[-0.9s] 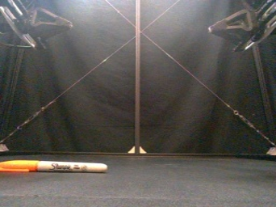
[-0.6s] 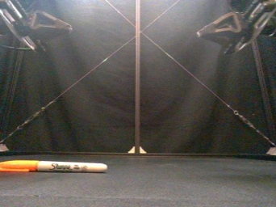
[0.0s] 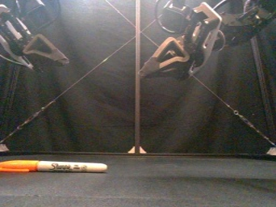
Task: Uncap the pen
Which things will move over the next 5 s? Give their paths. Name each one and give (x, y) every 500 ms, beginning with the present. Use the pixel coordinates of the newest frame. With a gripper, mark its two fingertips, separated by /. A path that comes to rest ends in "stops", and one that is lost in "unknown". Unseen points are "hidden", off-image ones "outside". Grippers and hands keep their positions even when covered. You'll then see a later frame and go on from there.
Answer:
Sharpie pen body: (61, 167) (61, 167) (61, 167) (61, 167) (73, 144) (83, 124) (88, 109) (89, 99) (90, 95) (100, 95) (111, 94)
orange pen cap: (17, 166) (17, 166) (17, 166) (17, 166) (32, 143) (48, 124) (58, 108) (59, 97) (61, 94) (66, 92) (67, 87)
robot's left gripper: (59, 56)/(59, 56) (54, 67)/(51, 64) (54, 72)/(46, 64) (55, 74)/(44, 61) (57, 74)/(44, 59) (63, 79)/(49, 61) (64, 95)/(52, 81) (67, 102)/(56, 88) (66, 102)/(59, 91) (68, 95)/(64, 88) (67, 89)/(63, 83)
robot's right gripper: (148, 61)/(148, 61) (106, 89)/(108, 105) (86, 117)/(93, 127) (89, 135)/(96, 142) (100, 134)/(101, 135) (110, 103)/(110, 104) (108, 95)/(109, 96) (108, 89)/(109, 90) (109, 84)/(109, 86) (117, 81)/(118, 83) (135, 84)/(135, 85)

